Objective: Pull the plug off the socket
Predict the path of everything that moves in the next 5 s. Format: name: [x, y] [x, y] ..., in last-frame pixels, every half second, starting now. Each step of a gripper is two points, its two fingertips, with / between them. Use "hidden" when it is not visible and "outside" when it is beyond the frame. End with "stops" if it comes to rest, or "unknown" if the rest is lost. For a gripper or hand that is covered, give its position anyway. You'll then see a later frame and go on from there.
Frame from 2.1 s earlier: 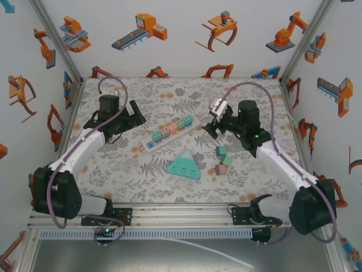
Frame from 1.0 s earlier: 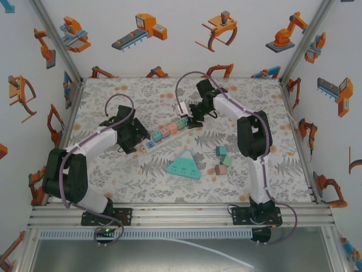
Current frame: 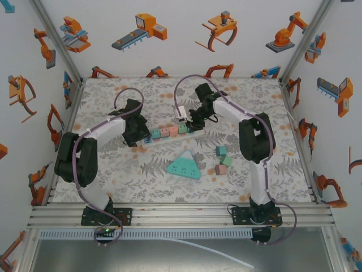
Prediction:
teal cube plug: [190, 126] [189, 119] [188, 115] [197, 116] [208, 136] [207, 155] [204, 158] stops
robot's left gripper: [139, 145]/[147, 140] [139, 144]/[147, 140] [137, 144]/[145, 140] [138, 126]/[147, 122] [155, 117]/[161, 123] [165, 133]/[171, 147] [164, 133]/[170, 146] [160, 131]/[168, 143] [150, 126]/[162, 136] [125, 118]/[141, 118] [123, 128]/[136, 121]
robot's right gripper: [189, 131]/[188, 128] [188, 127]/[187, 124] [185, 118]/[185, 114] [197, 109]/[199, 107] [206, 133]/[208, 134] [204, 153]/[207, 155] [198, 154]/[202, 155] [201, 153]/[209, 155] [207, 138]/[216, 138] [192, 123]/[197, 112] [182, 125]/[181, 115]

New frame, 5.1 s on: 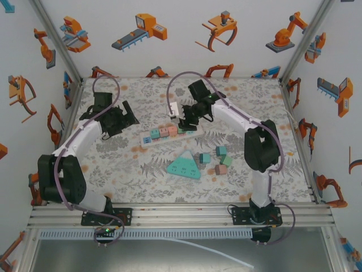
green cube plug: [182, 129] [182, 129] [182, 129] [182, 129] [181, 129] [181, 129] [181, 127] [180, 118] [184, 108] [211, 111] [213, 134]
robot's left gripper: [125, 130]/[138, 123] [138, 143]/[149, 139] [137, 144]/[146, 141] [139, 143]/[148, 141] [139, 143]/[147, 141] [138, 143]/[147, 141] [137, 142]/[146, 140] [136, 142]/[146, 140] [148, 126]/[157, 125] [167, 126]/[172, 137] [172, 135]/[176, 149]
robot's right gripper: [182, 130]/[181, 121] [182, 132]/[181, 126] [182, 131]/[181, 126] [181, 130]/[181, 127] [181, 129]/[180, 126] [181, 129]/[181, 126] [180, 127]/[181, 124] [178, 121]/[179, 117] [181, 106]/[183, 104] [218, 108]/[221, 110] [212, 133]/[214, 135]

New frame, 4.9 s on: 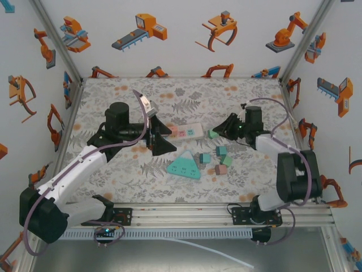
green cube plug: [213, 133] [213, 139] [215, 142] stops
salmon cube plug: [173, 131] [173, 131] [173, 131] [173, 131] [173, 131] [173, 131] [173, 131] [173, 131] [172, 132] [172, 129] [173, 121]
robot's left gripper: [172, 135]/[176, 149] [171, 134]/[176, 148] [163, 131]/[173, 142] [150, 123]/[165, 131] [132, 126]/[148, 122] [133, 134]/[148, 128] [137, 142]/[148, 137] [139, 143]/[148, 140] [138, 143]/[147, 140] [137, 143]/[146, 139] [135, 142]/[145, 138]
robot's right gripper: [214, 130]/[216, 132] [213, 136]/[216, 138] [218, 132]/[227, 136] [206, 122]/[216, 116] [182, 120]/[185, 106] [176, 128]/[176, 116] [174, 133]/[174, 126] [173, 133]/[173, 129] [173, 133]/[173, 130] [172, 131]/[172, 127] [173, 126]/[173, 122]

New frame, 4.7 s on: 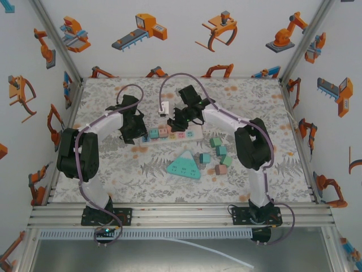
salmon cube plug: [171, 127] [174, 118] [197, 124] [201, 147] stops
robot's left gripper: [136, 143]/[145, 139] [135, 134]/[145, 130] [152, 122]/[161, 127] [161, 127]/[168, 140] [160, 127]/[168, 140] [157, 126]/[166, 138] [142, 120]/[157, 129] [131, 121]/[147, 123] [130, 126]/[145, 123] [135, 136]/[146, 133] [138, 141]/[146, 138]
robot's right gripper: [172, 130]/[172, 126] [174, 120]/[176, 116] [198, 122]/[201, 122] [202, 145]/[205, 147] [199, 145]/[203, 149] [204, 147]/[209, 151] [203, 124]/[211, 123] [170, 121]/[174, 111] [164, 129]/[164, 120] [165, 137]/[165, 130] [164, 135]/[164, 132]

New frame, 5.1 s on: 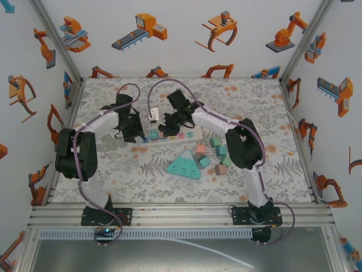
dusty pink cube plug: [163, 133] [162, 133] [162, 133] [162, 133] [161, 133] [162, 133] [163, 128] [164, 120] [191, 131] [208, 155] [209, 172]
robot's left gripper: [138, 142]/[145, 139] [138, 143]/[144, 141] [137, 143]/[143, 141] [136, 142]/[142, 140] [136, 142]/[142, 140] [136, 142]/[142, 139] [136, 142]/[142, 139] [135, 141]/[142, 137] [149, 120]/[157, 122] [166, 133]/[170, 149] [165, 134]/[170, 151]
robot's right gripper: [164, 135]/[164, 132] [163, 135]/[163, 131] [163, 135]/[163, 131] [162, 134]/[163, 131] [162, 134]/[162, 130] [163, 135]/[163, 131] [165, 129]/[166, 126] [165, 120]/[166, 117] [191, 120]/[194, 119] [212, 157]/[215, 158] [209, 174]/[212, 175]

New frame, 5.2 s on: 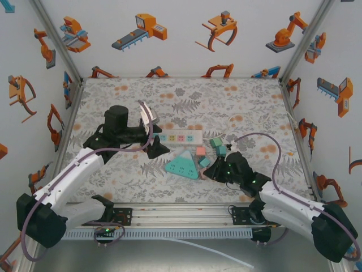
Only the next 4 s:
robot's left gripper: [163, 133]/[169, 150] [157, 129]/[166, 145] [148, 122]/[161, 135] [127, 119]/[144, 120] [127, 129]/[142, 123] [131, 136]/[142, 130] [138, 139]/[145, 135] [138, 144]/[144, 140] [138, 144]/[144, 140]
robot's right gripper: [205, 173]/[208, 174] [206, 175]/[212, 177] [211, 152]/[220, 148] [185, 134]/[191, 120] [156, 127]/[159, 114] [152, 139]/[154, 130] [153, 137]/[154, 133] stops

